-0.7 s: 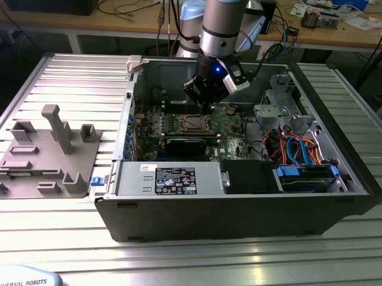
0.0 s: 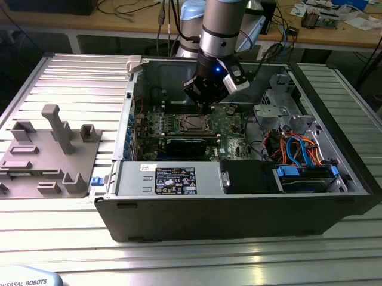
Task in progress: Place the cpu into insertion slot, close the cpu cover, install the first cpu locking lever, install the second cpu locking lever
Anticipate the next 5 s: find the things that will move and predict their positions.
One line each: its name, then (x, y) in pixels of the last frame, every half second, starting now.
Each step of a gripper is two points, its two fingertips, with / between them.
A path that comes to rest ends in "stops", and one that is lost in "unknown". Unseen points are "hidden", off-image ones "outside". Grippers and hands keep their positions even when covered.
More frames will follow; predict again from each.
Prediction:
gripper: (204, 112)/(204, 112) (204, 113)/(204, 113) (204, 114)/(204, 114) (205, 117)/(205, 117) (205, 121)/(205, 121) (205, 123)/(205, 123) (202, 125)/(202, 125) (196, 125)/(196, 125) (185, 128)/(185, 128) (181, 130)/(181, 130) (179, 130)/(179, 130)

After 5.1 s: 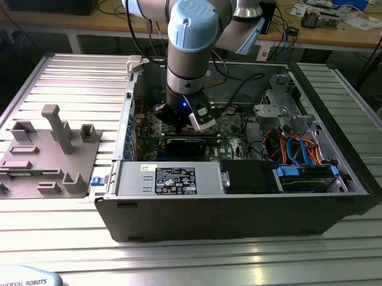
metal CPU locking lever: (181, 126) (181, 126) (181, 126) (182, 126) (184, 127) (187, 127) (190, 128) stops
gripper: (179, 130)/(179, 130) (179, 130)/(178, 130) (178, 131)/(178, 131) (178, 127)/(178, 127) (184, 128)/(184, 128) (190, 128)/(190, 128) (195, 127)/(194, 127) (197, 124)/(197, 124) stops

